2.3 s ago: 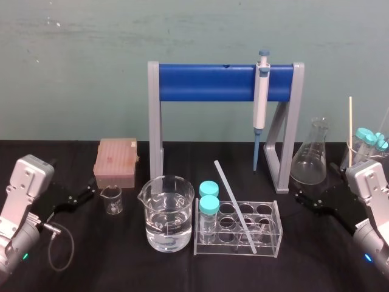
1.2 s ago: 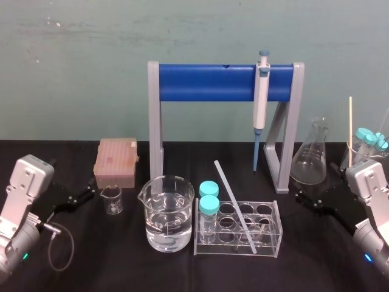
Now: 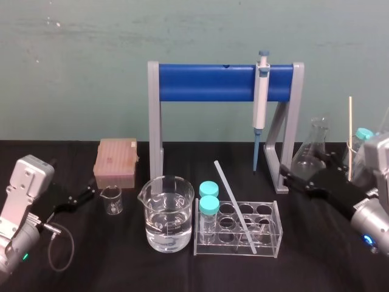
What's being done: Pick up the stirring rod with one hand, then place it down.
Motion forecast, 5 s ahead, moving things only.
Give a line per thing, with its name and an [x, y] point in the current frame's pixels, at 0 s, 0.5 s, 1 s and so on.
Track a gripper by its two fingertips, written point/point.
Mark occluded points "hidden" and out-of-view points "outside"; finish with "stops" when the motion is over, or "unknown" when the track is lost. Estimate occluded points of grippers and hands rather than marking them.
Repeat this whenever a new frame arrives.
white translucent stirring rod: [236, 207] [236, 207] [236, 207] [236, 207] [236, 207] [236, 207] [236, 205] [238, 191] [256, 155] [282, 131] [307, 120]
robot's right gripper: [282, 166]/[314, 151] [236, 179]/[261, 159] [213, 187]/[237, 165] [200, 184]/[223, 163] [200, 183]/[222, 163] [205, 178]/[218, 166] [212, 174]/[215, 172] [216, 158]/[219, 156] [237, 130]/[239, 128] [281, 81]/[284, 79] [306, 79]/[309, 77]

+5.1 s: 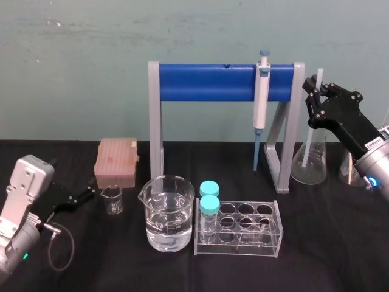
white translucent stirring rod: [312, 117] [307, 119] [303, 121] [301, 123] [300, 124] [298, 125] [290, 134] [273, 153] [256, 172] [247, 182] [243, 185]
robot's right gripper: [306, 79]/[309, 78] [299, 81]/[302, 80] [295, 84]/[298, 82] [293, 85]/[296, 84] [291, 86]/[294, 85] [289, 88]/[292, 86] [286, 92]/[289, 90] [250, 115]/[253, 113] [237, 139]/[239, 137] [234, 147]/[236, 145] [228, 151]/[230, 149]

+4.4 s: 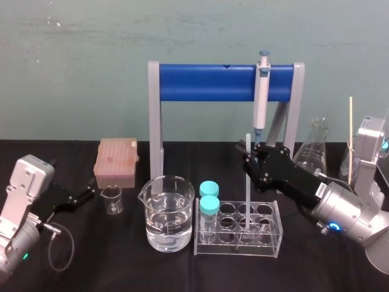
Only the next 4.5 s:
white translucent stirring rod: [248, 181] [243, 182] [243, 196] [243, 202] [240, 203] [235, 208] stops
robot's right gripper: [234, 146]/[236, 144] [230, 148]/[232, 146] [227, 163]/[229, 161] [227, 170]/[229, 167] [225, 170]/[230, 165] [218, 175]/[233, 159] [216, 182]/[237, 159] [273, 169]/[302, 153] [292, 165]/[325, 154] [292, 164]/[324, 153]

